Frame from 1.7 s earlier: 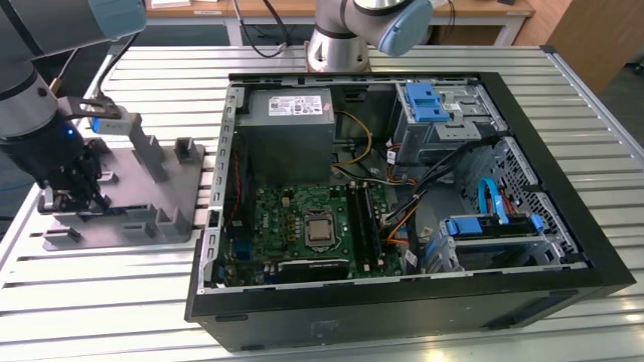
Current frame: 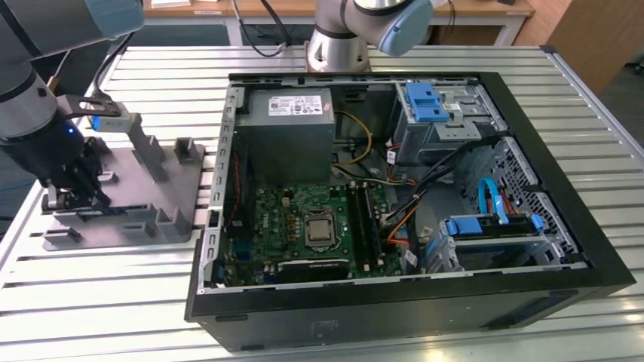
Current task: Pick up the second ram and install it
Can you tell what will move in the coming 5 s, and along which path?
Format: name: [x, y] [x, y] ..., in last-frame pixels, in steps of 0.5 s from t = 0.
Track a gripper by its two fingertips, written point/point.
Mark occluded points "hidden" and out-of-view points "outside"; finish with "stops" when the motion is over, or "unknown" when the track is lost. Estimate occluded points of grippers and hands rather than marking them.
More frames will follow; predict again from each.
gripper: [103, 207]/[103, 207] [103, 207]/[103, 208] [105, 202]/[101, 213] [106, 200]/[101, 215] [107, 203]/[103, 217] [109, 205]/[106, 219] [111, 207]/[107, 221] [111, 207]/[107, 221] [110, 209]/[108, 219] stops

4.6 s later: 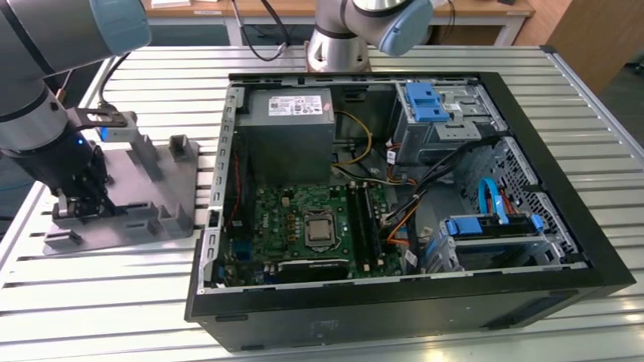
RAM stick: [102, 212] [102, 212] [101, 212] [99, 211] [98, 209] [96, 206] [94, 203] [92, 200] [90, 197] [88, 195] [86, 192]
gripper: [109, 213]/[109, 215] [109, 213]/[109, 215] [109, 213]/[109, 215] [109, 213]/[109, 215] [107, 210]/[106, 212] [103, 206]/[102, 208] [100, 202]/[99, 204] [98, 200]/[97, 202] [96, 197]/[95, 200] [94, 195]/[93, 197] [92, 193]/[91, 195]

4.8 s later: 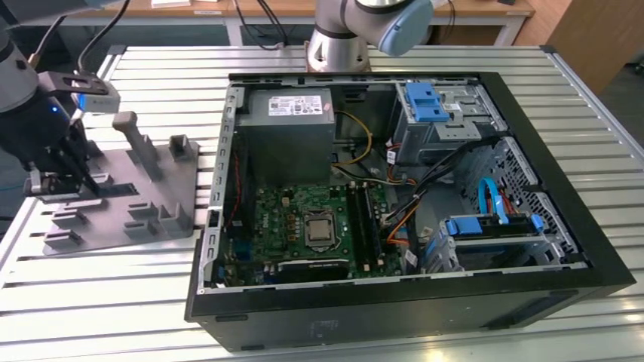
RAM stick: [87, 193] [85, 191] [83, 188] [81, 186] [78, 183] [75, 180] [72, 177] [69, 174] [67, 171] [65, 169] [62, 166]
gripper: [93, 194]/[92, 196] [91, 192]/[90, 194] [89, 189]/[88, 191] [86, 187]/[85, 189] [83, 183]/[83, 186] [81, 180]/[80, 183] [78, 178]/[77, 180] [76, 175]/[75, 177] [73, 173]/[73, 175] [72, 170]/[71, 173] [69, 168]/[68, 170]

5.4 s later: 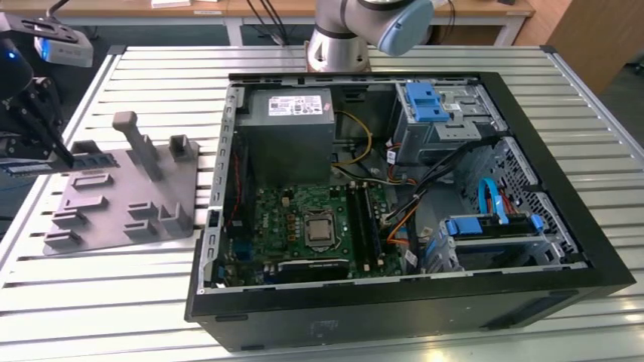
RAM stick: [60, 164] [58, 162] [55, 160] [54, 158] [53, 157] [51, 155] [50, 154] [48, 151] [46, 148] [43, 144] [40, 141]
gripper: [67, 166]/[67, 168] [65, 164]/[64, 166] [63, 162]/[63, 164] [62, 160]/[61, 162] [60, 158]/[59, 160] [60, 157]/[59, 159] [58, 156]/[57, 158] [56, 153]/[55, 155] [52, 149]/[51, 152] [49, 146]/[48, 148] [48, 144]/[47, 146]

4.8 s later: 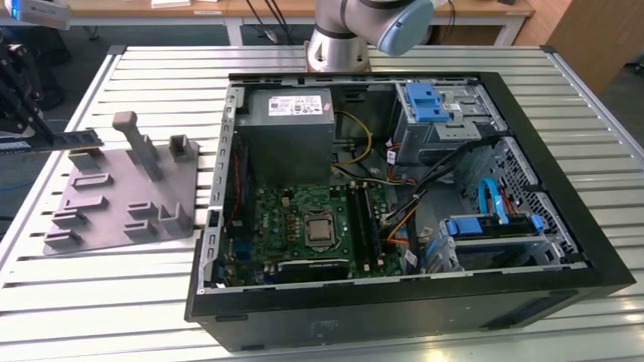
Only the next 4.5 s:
RAM stick: [41, 142] [39, 139] [35, 136] [31, 130] [27, 124] [23, 120] [23, 120] [28, 119] [37, 119] [49, 119]
gripper: [48, 145]/[47, 147] [45, 141]/[44, 144] [42, 137]/[41, 140] [37, 132]/[36, 135] [32, 127]/[31, 129] [29, 123]/[27, 125] [28, 123]/[27, 125] [31, 123]/[30, 125] [43, 122]/[42, 125] [56, 122]/[55, 124]

